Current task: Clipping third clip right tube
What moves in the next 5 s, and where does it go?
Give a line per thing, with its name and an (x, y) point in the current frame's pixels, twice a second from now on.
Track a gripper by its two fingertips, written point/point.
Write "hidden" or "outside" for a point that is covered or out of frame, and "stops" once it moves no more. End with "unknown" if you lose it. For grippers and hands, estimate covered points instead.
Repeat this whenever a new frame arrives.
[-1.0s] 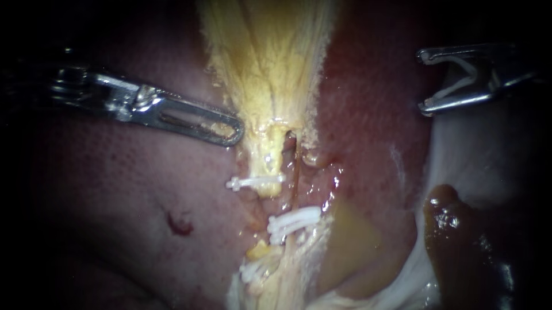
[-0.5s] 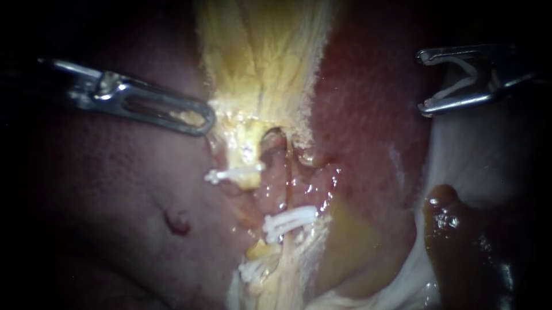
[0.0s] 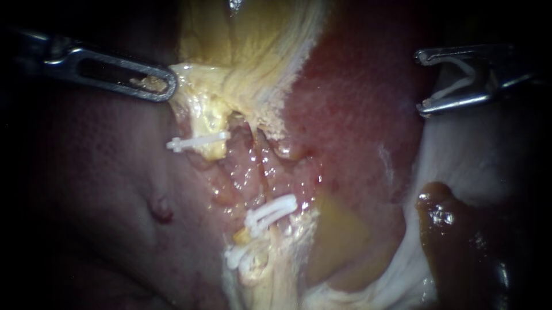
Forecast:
open white surgical clip: (449, 78) (418, 107) (356, 161) (317, 174) (299, 168) (286, 162) (272, 162) (274, 172) (273, 175) stops
closed white surgical clip: (198, 141) (204, 149) (206, 151) stops
left gripper: (177, 84)/(175, 88) (181, 93)/(179, 97) (183, 95)/(181, 99) (184, 96)/(182, 101) stops
right gripper: (416, 57)/(418, 110) (386, 84)/(391, 139) (324, 139)/(329, 193) (289, 153)/(290, 203) (272, 146)/(273, 194) (262, 140)/(260, 189) (246, 145)/(246, 189) (244, 155)/(249, 202) (241, 160)/(248, 205) (238, 162)/(244, 205) (236, 164)/(242, 205)

